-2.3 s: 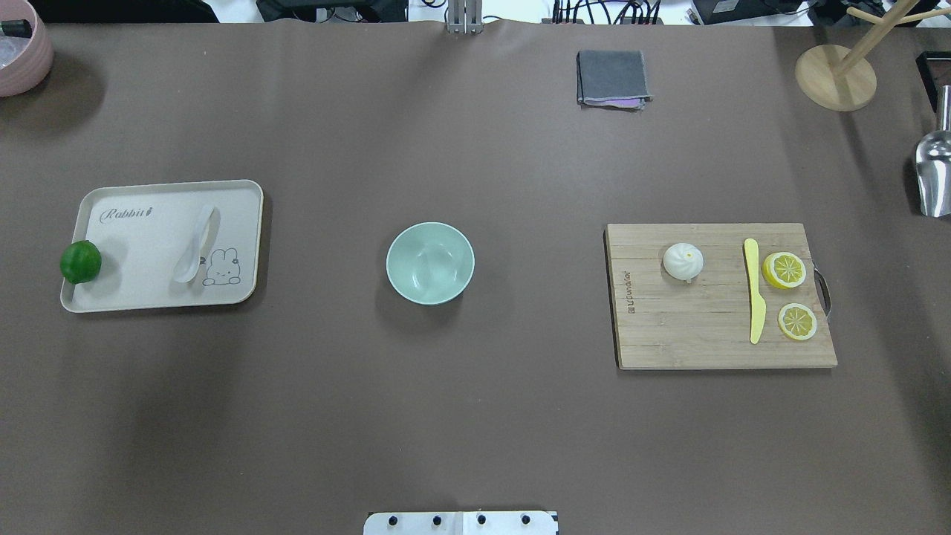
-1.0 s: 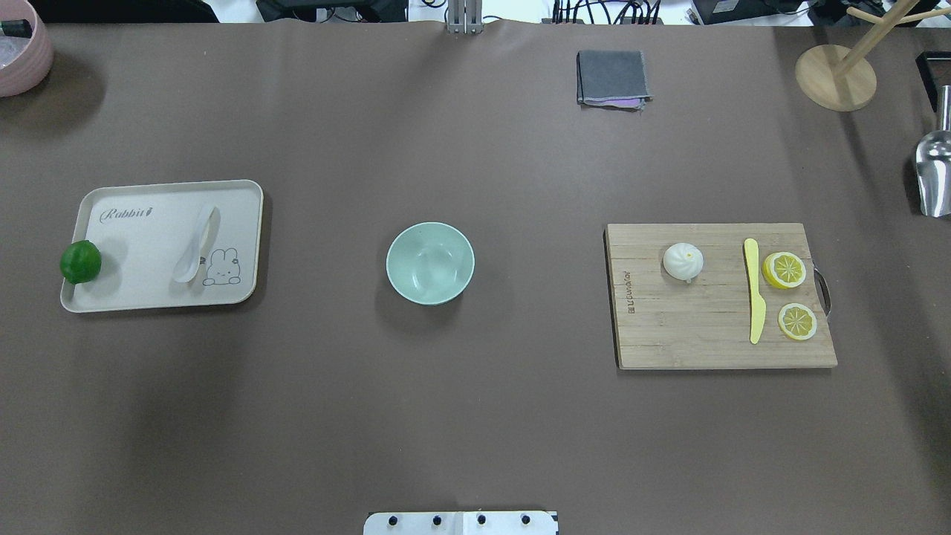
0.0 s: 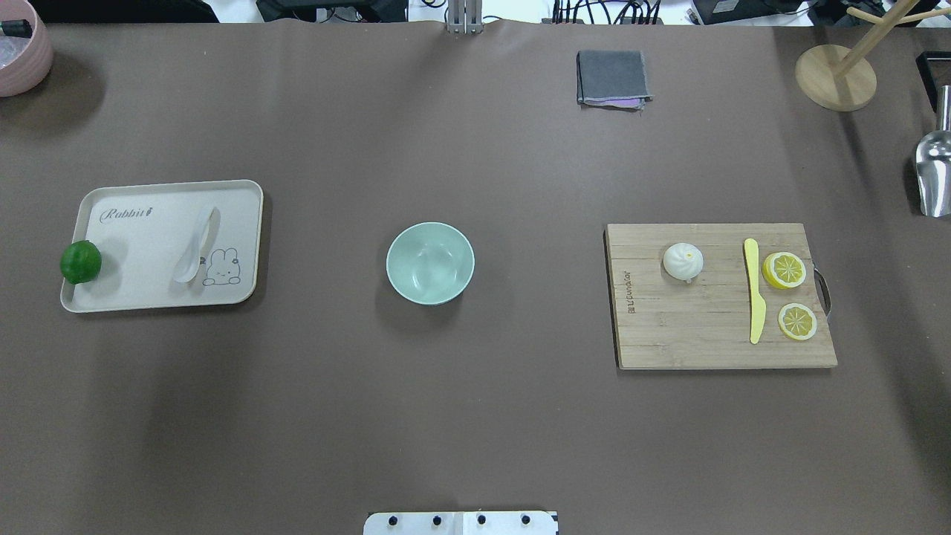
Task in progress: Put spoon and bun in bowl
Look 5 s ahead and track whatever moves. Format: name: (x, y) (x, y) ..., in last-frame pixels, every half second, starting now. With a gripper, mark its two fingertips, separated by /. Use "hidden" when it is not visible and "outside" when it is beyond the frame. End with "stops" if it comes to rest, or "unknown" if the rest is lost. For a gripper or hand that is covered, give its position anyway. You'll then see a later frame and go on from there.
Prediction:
white ceramic spoon: (195, 248) (195, 248) (195, 248) (195, 248) (195, 248) (195, 248) (211, 248) (294, 239) (378, 244) (416, 254) (423, 256)
robot's left gripper: outside outside (65, 185)/(121, 189) (164, 211)/(208, 217) (182, 230)/(211, 235) (188, 238)/(212, 242) (217, 233)/(221, 233) (282, 210)/(285, 211) (384, 222)/(387, 222) (414, 226)/(419, 226) (392, 218)/(442, 221)
robot's right gripper: outside outside (899, 201)/(950, 198) (820, 190)/(873, 188) (789, 191)/(842, 189) (784, 192)/(837, 191) (780, 196)/(833, 194) (742, 210)/(796, 209) (707, 231)/(761, 227) (686, 239)/(739, 233) (674, 248)/(726, 241)

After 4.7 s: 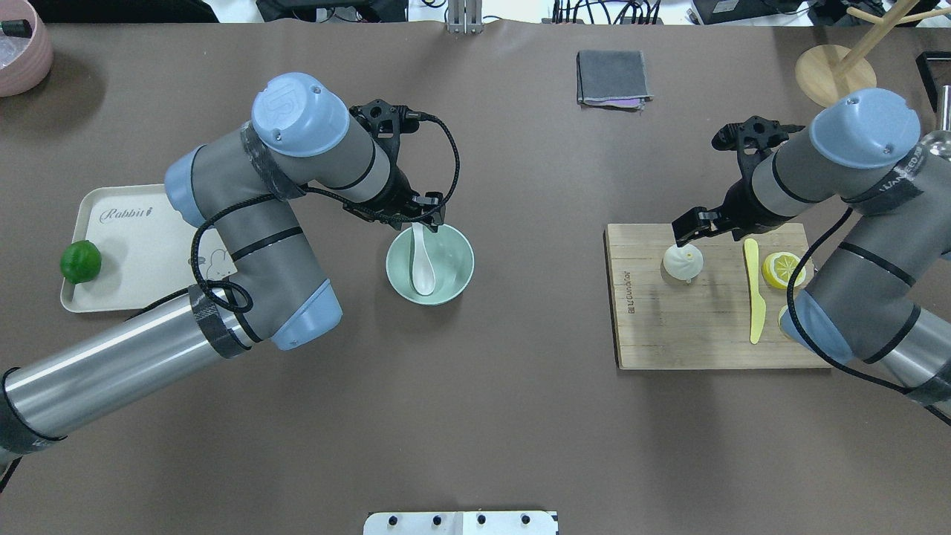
white steamed bun: (682, 262) (682, 262) (680, 261) (657, 257) (542, 243) (456, 244) (432, 270) (441, 280) stops
robot's left gripper: (403, 223)/(432, 225) (391, 216)/(443, 219) (388, 211)/(440, 214) (341, 174)/(394, 173) (180, 135)/(228, 135) (104, 133)/(149, 139) (96, 136)/(141, 142) (92, 137)/(138, 142) (24, 124)/(71, 135) outside outside
robot's right gripper: (680, 241)/(733, 235) (668, 253)/(718, 246) (674, 258)/(695, 255) (651, 242)/(661, 240) (555, 228)/(562, 228) (449, 230)/(456, 231) (412, 242)/(423, 243) (451, 232)/(507, 240) (671, 197)/(726, 196) (846, 182)/(899, 173) outside

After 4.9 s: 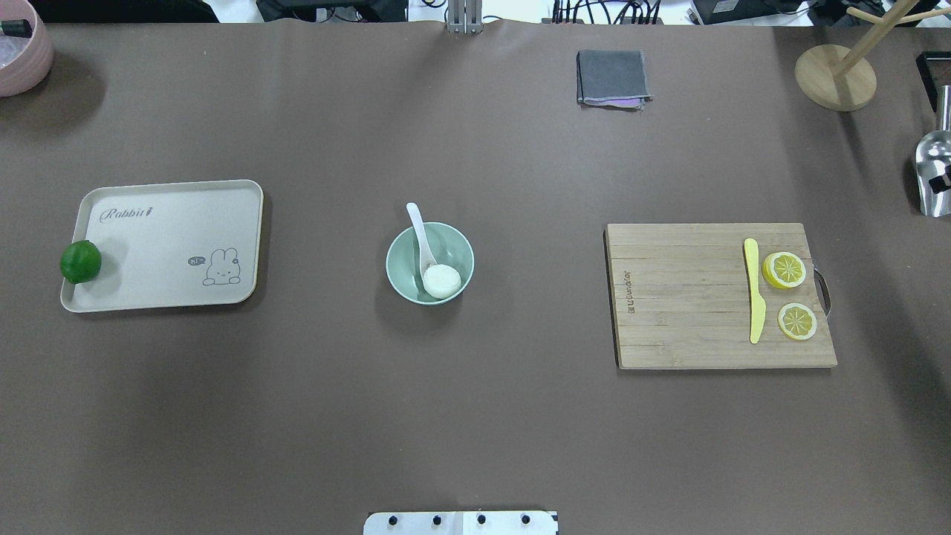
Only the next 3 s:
robot's right gripper: (937, 187)/outside outside outside outside outside stops

